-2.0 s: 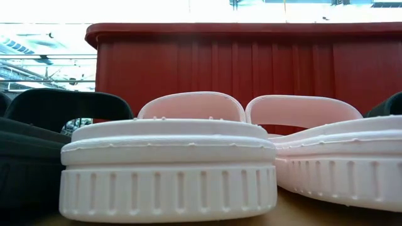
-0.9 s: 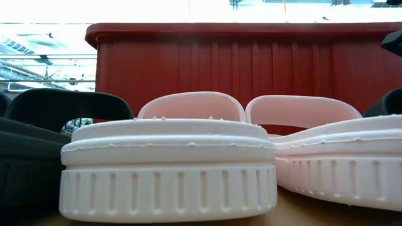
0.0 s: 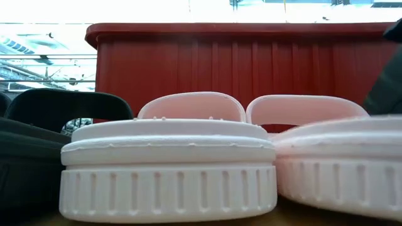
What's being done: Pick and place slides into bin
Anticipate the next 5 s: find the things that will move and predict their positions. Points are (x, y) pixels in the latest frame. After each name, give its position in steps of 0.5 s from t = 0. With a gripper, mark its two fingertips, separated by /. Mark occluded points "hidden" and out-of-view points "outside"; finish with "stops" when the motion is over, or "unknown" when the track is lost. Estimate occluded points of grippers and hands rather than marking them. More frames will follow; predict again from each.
black slide sandal: (388, 94) (375, 22) hidden hidden hidden hidden (291, 16) hidden hidden hidden hidden
black robot gripper: outside outside outside outside outside outside outside (312, 55)/(318, 55) (333, 77)/(340, 77) (333, 95)/(340, 95) (332, 102)/(340, 102)

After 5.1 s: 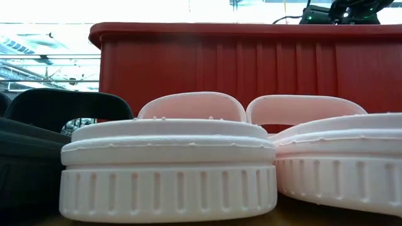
pink slide sandal: (172, 161) (168, 162) (164, 162) stops
red plastic bin: (252, 88) (257, 87) (261, 86) stops
black robot gripper: (332, 104)/(340, 104) (331, 102)/(343, 102) (330, 101)/(346, 101) (328, 96)/(345, 96) (324, 88)/(341, 88) (321, 100)/(338, 100) (320, 109)/(337, 109) (325, 102)/(342, 102) (320, 96)/(337, 96) (308, 88)/(324, 89) (294, 78)/(310, 80)

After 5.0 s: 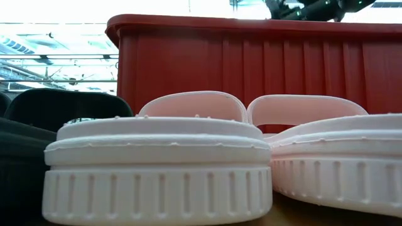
black robot gripper: (294, 78)/(310, 80) (320, 87)/(336, 88) (330, 95)/(346, 95) (328, 103)/(344, 103) (330, 109)/(345, 109) (330, 109)/(345, 109) (334, 104)/(350, 104) (336, 100)/(352, 100) (334, 100)/(350, 100) (334, 100)/(350, 100) (334, 96)/(350, 96)

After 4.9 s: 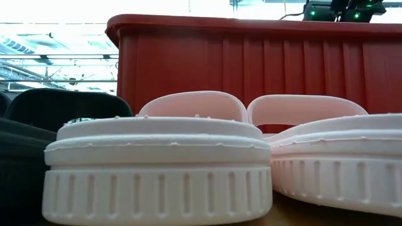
black robot gripper: (334, 95)/(350, 95) (335, 100)/(351, 100) (335, 105)/(352, 105) (336, 101)/(357, 101) (338, 97)/(361, 97) (336, 84)/(360, 84) (332, 69)/(357, 69) outside outside outside outside

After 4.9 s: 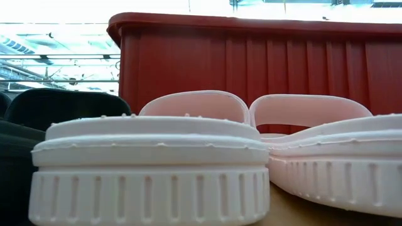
red plastic bin: (265, 85) (263, 86) (261, 86) (261, 86) (260, 86) (257, 87) stops
black robot gripper: outside outside outside outside outside outside outside (294, 65)/(318, 53) (304, 98)/(324, 93) (304, 109)/(322, 106) (302, 110)/(314, 108)

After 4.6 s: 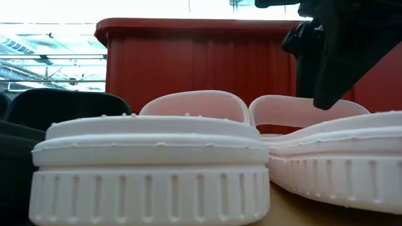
pink slide sandal: (334, 149) (333, 148) (332, 147) (330, 103) (327, 49) (259, 9) hidden hidden hidden (244, 6) (269, 23)
black robot gripper: (304, 110)/(322, 108) (301, 110)/(312, 109) (299, 110)/(303, 109) outside outside outside outside outside outside outside (268, 21)/(274, 21)

